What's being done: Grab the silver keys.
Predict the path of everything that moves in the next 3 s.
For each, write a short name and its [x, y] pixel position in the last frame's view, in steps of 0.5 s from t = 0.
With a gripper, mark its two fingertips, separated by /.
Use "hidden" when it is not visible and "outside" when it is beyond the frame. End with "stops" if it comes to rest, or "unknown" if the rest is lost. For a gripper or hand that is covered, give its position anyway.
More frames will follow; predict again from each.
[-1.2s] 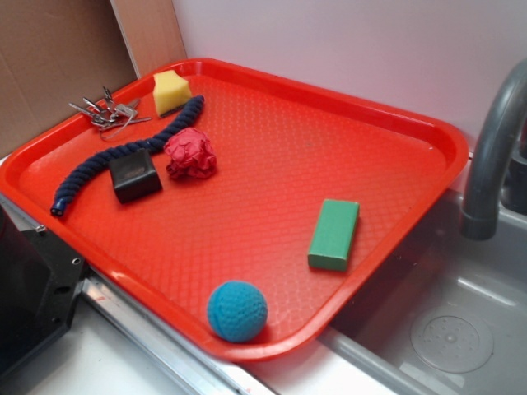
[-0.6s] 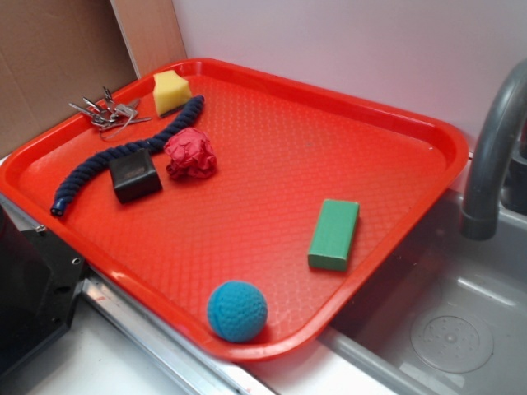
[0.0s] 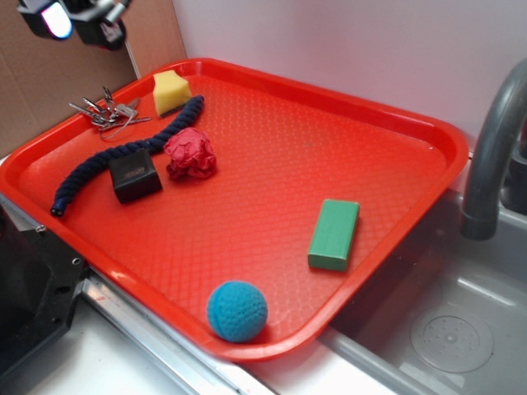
silver keys on wire ring: [110, 114] [110, 114] [110, 114] [110, 113] [113, 111] [106, 89] [99, 67]
robot's right gripper: [74, 43]/[118, 50] [99, 98]/[136, 115] [114, 117]/[150, 134] [125, 119]/[159, 135] [131, 124]/[148, 132] [130, 134]/[139, 138] [92, 50]/[102, 53]

